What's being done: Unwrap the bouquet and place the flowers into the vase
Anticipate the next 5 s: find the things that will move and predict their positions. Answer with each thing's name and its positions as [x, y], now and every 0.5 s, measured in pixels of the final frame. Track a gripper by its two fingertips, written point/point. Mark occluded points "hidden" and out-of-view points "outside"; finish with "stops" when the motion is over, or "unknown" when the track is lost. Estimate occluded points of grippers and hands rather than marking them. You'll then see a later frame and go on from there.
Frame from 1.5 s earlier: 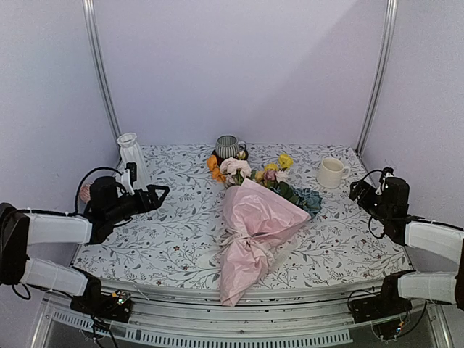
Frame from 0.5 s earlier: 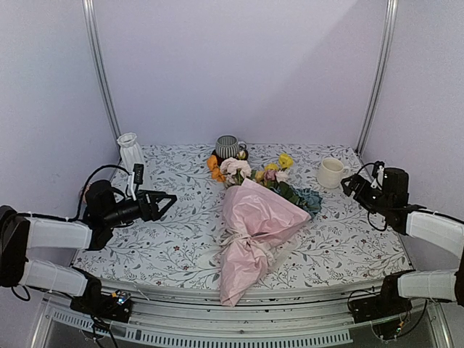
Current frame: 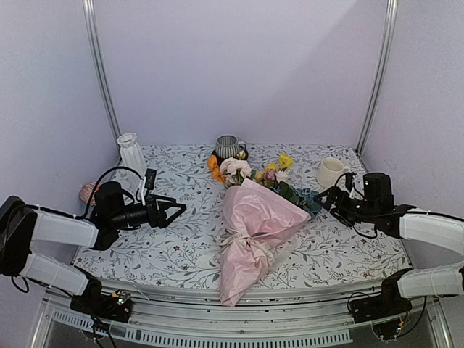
pink-wrapped flower bouquet: [257, 216] [257, 216] [257, 216] [239, 204] stops
cream printed ribbon: [246, 245] [246, 245] [246, 245] [239, 234] [239, 234] stops
robot's left gripper: [176, 201]/[186, 208] [178, 204]/[188, 210] [190, 220]/[199, 231] [193, 223]/[203, 233] [202, 233]/[208, 240] [202, 240]/[208, 245] [207, 246]/[207, 246] [204, 235]/[204, 235] [200, 230]/[200, 230] stops
robot's right gripper: [314, 198]/[330, 211] [296, 217]/[310, 230] [280, 221]/[294, 234] [257, 194]/[272, 207] [274, 188]/[291, 196] [278, 202]/[296, 199] [286, 213]/[303, 200] [272, 246]/[286, 229] [265, 267]/[275, 252] [260, 272]/[268, 259] [262, 265]/[262, 264]

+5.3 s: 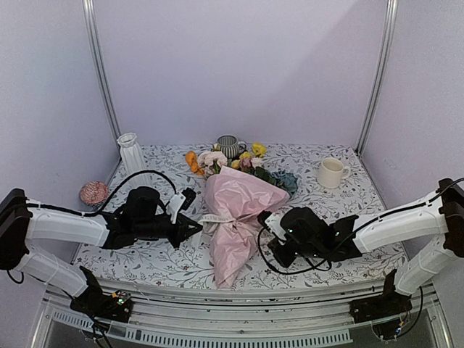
cream printed ribbon: [238, 229] [241, 223] [245, 219] [249, 216] [252, 214] [252, 215] [251, 219] [252, 217] [254, 216] [255, 215] [257, 217]
robot's left gripper: [202, 228]/[202, 228] [204, 218]/[204, 218] [204, 205]/[204, 205] [203, 200]/[203, 200] [201, 195]/[201, 195] [191, 199]/[191, 199] [190, 196]/[190, 196] [197, 175]/[197, 175] [217, 176]/[217, 176] [230, 162]/[230, 162] [242, 171]/[242, 171]
robot's right gripper: [270, 245]/[270, 244] [295, 225]/[296, 225] [301, 209]/[302, 209] [311, 210]/[311, 210] [316, 216]/[316, 216] [318, 216]/[318, 216] [322, 215]/[322, 215] [322, 215]/[322, 215] [312, 219]/[312, 219] [307, 219]/[308, 219] [306, 219]/[307, 219]

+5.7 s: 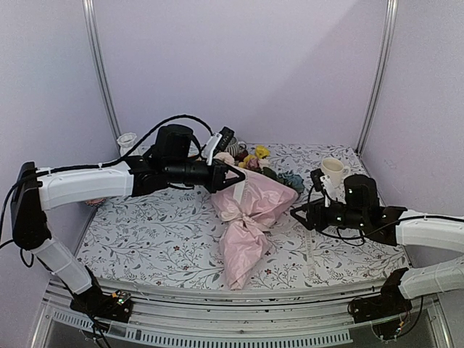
cream printed ribbon: [260, 220] [260, 221] [260, 224] [259, 224] [255, 223] [251, 222] [248, 221] [245, 221] stops
robot's left gripper: [244, 177]/[244, 177] [245, 177]/[245, 177] [244, 182]/[244, 182] [244, 176]/[244, 176] [233, 157]/[233, 157] [216, 164]/[216, 164] [198, 162]/[198, 162] [190, 167]/[190, 167] [187, 168]/[187, 168] [182, 164]/[182, 164] [172, 161]/[172, 161]
robot's right gripper: [291, 213]/[301, 208] [257, 216]/[266, 204] [244, 224]/[253, 212] [240, 232]/[249, 220] [240, 230]/[250, 219] [244, 217]/[254, 205] [269, 235]/[279, 224] [259, 233]/[269, 224] [255, 237]/[262, 230] [257, 230]/[258, 230] [265, 221]/[265, 221]

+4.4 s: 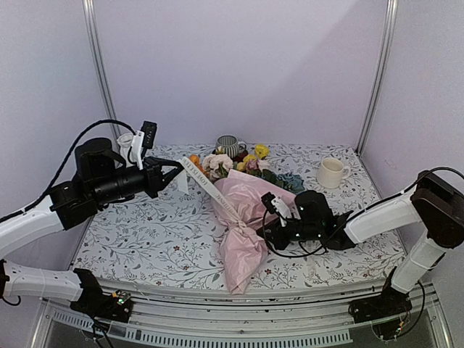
cream printed ribbon: [242, 220] [242, 220] [244, 218] [240, 218] [243, 223] [247, 235] [247, 238] stops
robot's left gripper: [183, 165]/[183, 165] [175, 162]/[175, 162] [157, 159]/[157, 159] [131, 173]/[131, 173] [101, 185]/[120, 175] [75, 189]/[91, 172] [149, 189]/[164, 190] [190, 213]/[200, 218] [213, 225]/[221, 229] [223, 233]/[231, 236] [226, 234]/[234, 238]
robot's right gripper: [257, 232]/[258, 232] [261, 222]/[262, 222] [297, 206]/[297, 206] [321, 204]/[321, 204] [324, 199]/[335, 202] [287, 208]/[297, 203] [259, 214]/[266, 208] [244, 216]/[250, 211] [240, 225]/[246, 221] [239, 229]/[243, 226] [237, 228]/[240, 225]

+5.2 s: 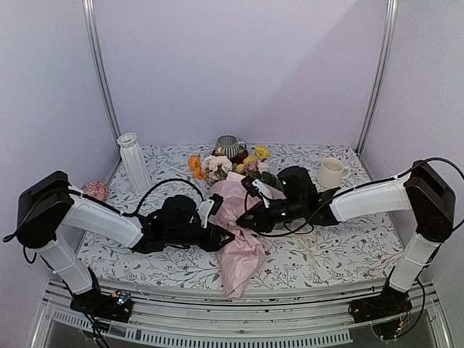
robot's left gripper: [226, 234]/[234, 238] [224, 230]/[233, 234] [216, 229]/[225, 234] [214, 224]/[223, 228] [217, 233]/[226, 237] [221, 233]/[230, 237] [221, 235]/[230, 238] [221, 235]/[229, 239] [221, 237]/[229, 240] stops
robot's right gripper: [237, 223]/[240, 221] [243, 219]/[247, 215] [241, 224]/[246, 220] [242, 221]/[246, 217] [237, 230]/[241, 226] [237, 225]/[238, 225] [236, 219]/[238, 217] [240, 224]/[242, 222] [240, 232]/[241, 230] [241, 228]/[242, 227] [239, 215]/[240, 214]

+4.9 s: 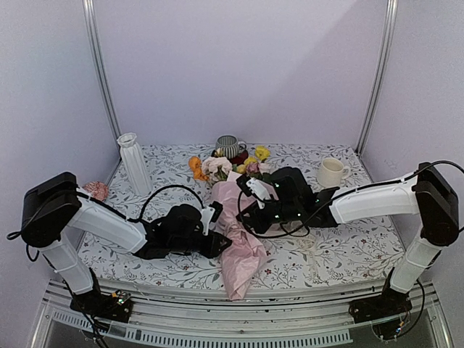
robot's left gripper: [223, 239]/[231, 243] [222, 239]/[230, 243] [222, 239]/[230, 243] [222, 239]/[230, 242] [221, 238]/[229, 241] [221, 234]/[233, 240] [222, 227]/[235, 233] [229, 214]/[244, 224] [230, 218]/[244, 229] [226, 218]/[237, 225] [221, 213]/[229, 216]
robot's right gripper: [237, 219]/[238, 218] [244, 225]/[249, 220] [239, 231]/[242, 228] [254, 231]/[255, 229] [261, 219]/[262, 218] [252, 229]/[257, 224] [254, 235]/[255, 233] [254, 225]/[254, 224] [251, 226]/[256, 222] [250, 231]/[253, 228] [254, 232]/[256, 231]

